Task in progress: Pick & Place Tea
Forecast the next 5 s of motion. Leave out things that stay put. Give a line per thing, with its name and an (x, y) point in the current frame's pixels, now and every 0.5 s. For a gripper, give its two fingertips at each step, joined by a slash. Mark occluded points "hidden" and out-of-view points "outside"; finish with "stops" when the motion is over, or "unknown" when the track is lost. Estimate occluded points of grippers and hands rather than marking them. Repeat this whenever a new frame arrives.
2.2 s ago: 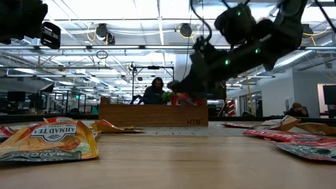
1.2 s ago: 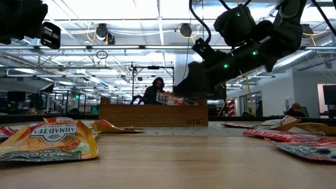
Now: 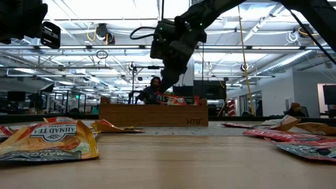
red tea packet: (172, 99) (170, 102) (170, 103) (174, 103) (176, 103) (176, 103) (177, 103) (177, 103) (180, 90) (186, 71) (182, 79)
robot's right gripper: (160, 89)/(159, 93) (156, 92)/(155, 96) (164, 100)/(163, 105) (167, 102)/(165, 104) (167, 84)/(165, 87) (161, 104)/(159, 95) (169, 112)/(166, 103) (171, 109)/(170, 107) (170, 82)/(170, 82) (181, 64)/(181, 64) (175, 75)/(175, 75)

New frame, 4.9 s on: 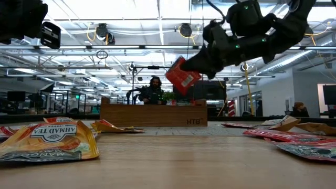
red tea packet: (183, 76) (180, 92) (182, 101) (184, 107) (184, 108) (183, 108) (180, 108) (176, 108) stops
red tea packet: (239, 125) (239, 125) (239, 125) (239, 125) (239, 125) (238, 125) (239, 123) (230, 109) (192, 84) (181, 100) (182, 101)
red tea packet: (282, 136) (282, 136) (282, 136) (282, 136) (282, 136) (282, 136) (276, 136) (270, 136) stops
wooden tea box: (153, 115) (153, 115) (153, 115) (153, 115) (153, 115) (153, 115) (150, 115) (146, 114) stops
robot's right gripper: (177, 69)/(177, 69) (172, 87)/(172, 87) (174, 93)/(176, 94) (176, 71)/(178, 72) (211, 97)/(212, 98) (236, 126)/(237, 124) (246, 143)/(246, 139) (234, 114)/(234, 114) (189, 80)/(189, 80) (187, 101)/(187, 101) (187, 101)/(183, 97)

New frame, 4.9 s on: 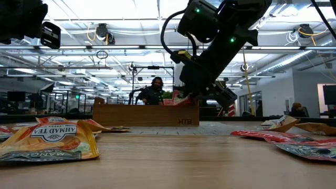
red tea packet: (183, 101) (177, 102) (177, 102) (175, 102) (173, 102) (173, 103) (175, 103) (176, 104) (180, 104) stops
robot's right gripper: (187, 101)/(184, 98) (177, 85)/(173, 75) (175, 74)/(175, 73) (180, 101)/(180, 101) (175, 96)/(175, 96) (185, 104)/(185, 104) (175, 93)/(175, 93) (180, 102)/(180, 102) (178, 96)/(178, 96) (181, 103)/(181, 103) (181, 89)/(181, 89)

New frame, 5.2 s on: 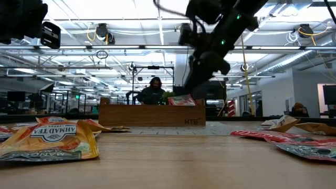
red tea packet: (270, 136) (270, 136) (270, 136) (270, 136) (270, 136) (272, 136) (276, 135) (274, 121) (250, 69) (234, 57) (218, 45)
robot's right gripper: (183, 93)/(183, 93) (188, 115)/(188, 115) (185, 109)/(185, 109) (183, 76)/(183, 76) (252, 92)/(243, 104) (296, 177)/(291, 164) (309, 181)/(306, 170) (307, 174)/(306, 174) (230, 63)/(230, 63) (190, 72)/(190, 73) (207, 31)/(206, 32)

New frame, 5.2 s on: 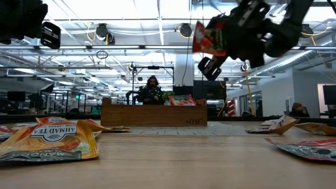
red tea packet: (211, 40) (189, 74) (186, 91) (187, 94) (186, 96) (183, 99) (181, 103) hidden hidden hidden hidden
robot's right gripper: (202, 34)/(201, 35) (178, 80)/(178, 80) (183, 90)/(183, 89) (183, 90)/(184, 90) (178, 84)/(181, 83) (177, 84)/(178, 85) (169, 106)/(170, 106) (155, 97)/(158, 101) (160, 95)/(158, 94) (161, 112)/(159, 108) (155, 72)/(154, 73)

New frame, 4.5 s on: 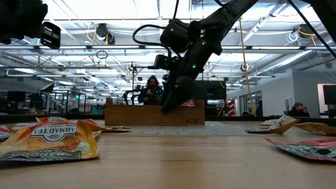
red tea packet: (183, 107) (181, 107) (182, 107) (183, 107) (181, 107) (175, 107) stops
red tea packet: hidden hidden hidden hidden hidden (159, 95) (176, 95) (177, 101) stops
wooden tea box: (154, 114) (154, 114) (155, 114) (155, 114) (153, 114) (146, 114) stops
robot's right gripper: (161, 112)/(159, 108) (155, 72)/(154, 73) (159, 116)/(157, 115) (162, 122)/(160, 121) (153, 106)/(153, 106) (158, 88)/(158, 88) (186, 95)/(186, 95) (184, 100)/(184, 100) (183, 98)/(183, 98) (185, 104)/(185, 104) (187, 103)/(184, 100)

